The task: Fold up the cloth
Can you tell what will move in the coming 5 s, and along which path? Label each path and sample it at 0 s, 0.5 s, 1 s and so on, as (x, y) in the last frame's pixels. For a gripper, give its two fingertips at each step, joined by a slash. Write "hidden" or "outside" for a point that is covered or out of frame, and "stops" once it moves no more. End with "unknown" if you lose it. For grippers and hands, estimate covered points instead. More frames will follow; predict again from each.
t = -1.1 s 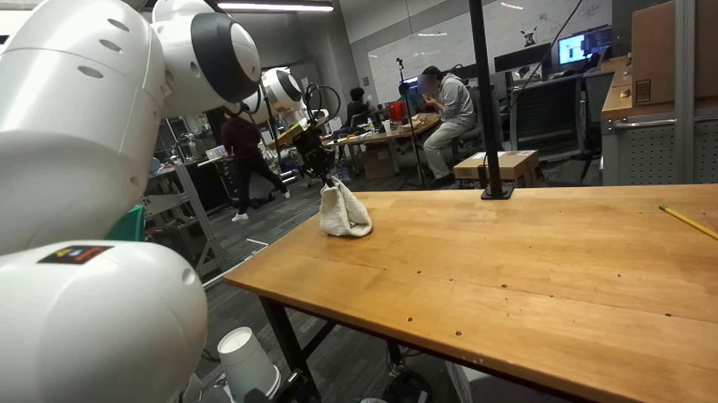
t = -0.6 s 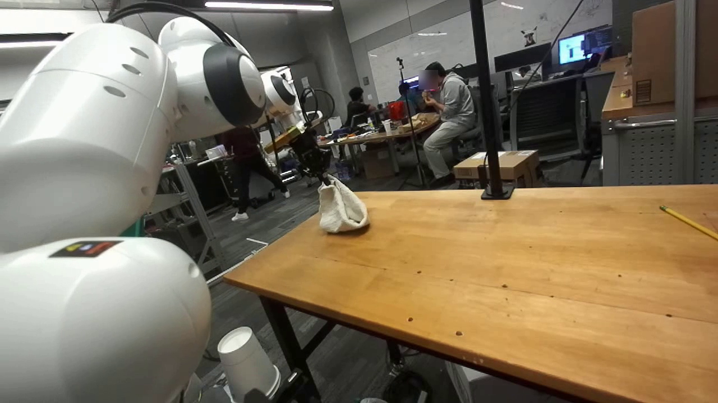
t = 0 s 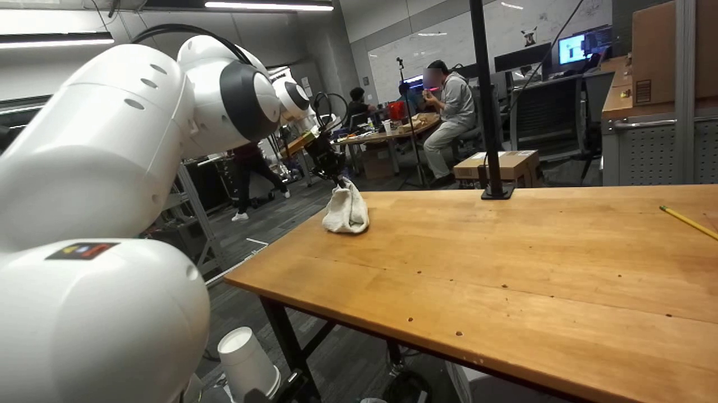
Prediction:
gripper: (343, 186)/(342, 186) (354, 187)/(353, 188) (351, 191)/(350, 191) (348, 194)/(347, 194) (347, 196)/(346, 196) (351, 196)/(345, 199) (360, 187)/(343, 195) (365, 165)/(348, 172) (355, 154)/(339, 159) (353, 151)/(337, 149) (361, 157)/(344, 154)

